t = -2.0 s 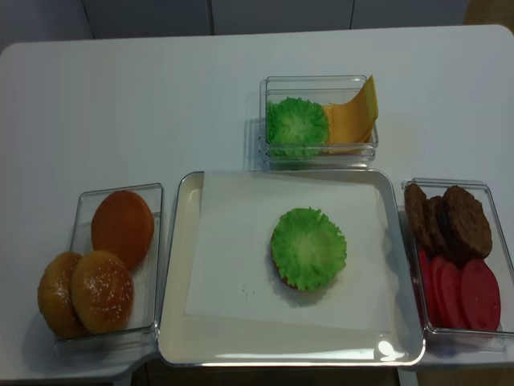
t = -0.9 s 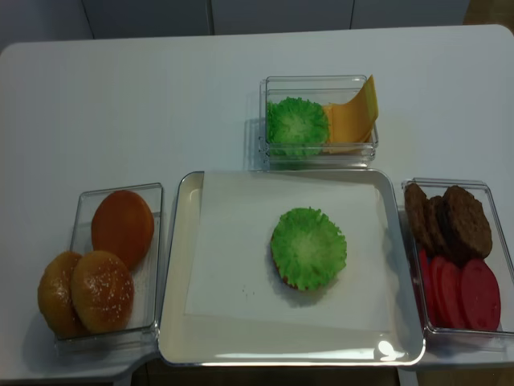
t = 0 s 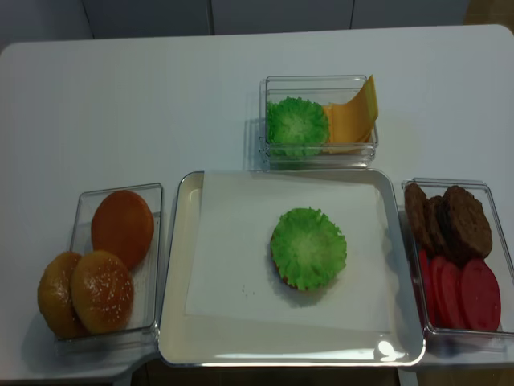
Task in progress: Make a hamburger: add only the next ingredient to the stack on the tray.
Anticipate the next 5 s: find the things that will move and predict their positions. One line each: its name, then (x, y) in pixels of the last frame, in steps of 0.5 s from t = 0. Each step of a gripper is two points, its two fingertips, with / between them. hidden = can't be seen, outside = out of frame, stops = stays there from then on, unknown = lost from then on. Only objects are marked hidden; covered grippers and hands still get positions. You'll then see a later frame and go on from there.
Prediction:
red tomato slice: (430, 286) (430, 286) (430, 286) (430, 286) (430, 286) (430, 286) (430, 286) (430, 286) (430, 286) (430, 285) (434, 267)
black robot gripper: outside outside (501, 296)/(512, 293) (470, 287)/(486, 285) (440, 279)/(459, 277) (422, 277)/(442, 275) (421, 280)/(439, 279) (421, 280)/(436, 278) (423, 279)/(433, 277) (424, 275)/(433, 274) (431, 255)/(441, 253)

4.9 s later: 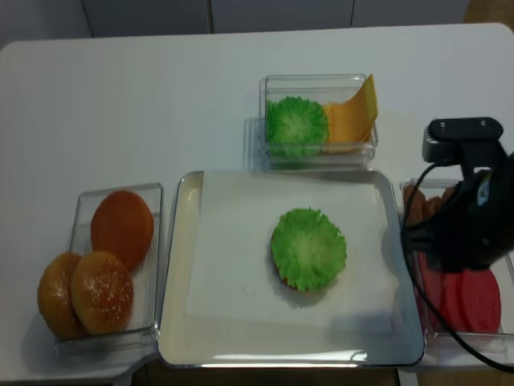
red tomato slice: (431, 277) (428, 225) (351, 218) (334, 215) (327, 219) (327, 227) (321, 237) (310, 247) (306, 251) stops
black robot gripper: (428, 266)/(438, 265) (424, 210)/(434, 208) (344, 205)/(355, 202) (328, 207)/(338, 204) (322, 212)/(331, 209) (321, 224)/(331, 220) (316, 235)/(336, 226) (310, 246)/(343, 228) (314, 234)/(351, 213) (351, 198)/(387, 179) (404, 163)/(440, 148)

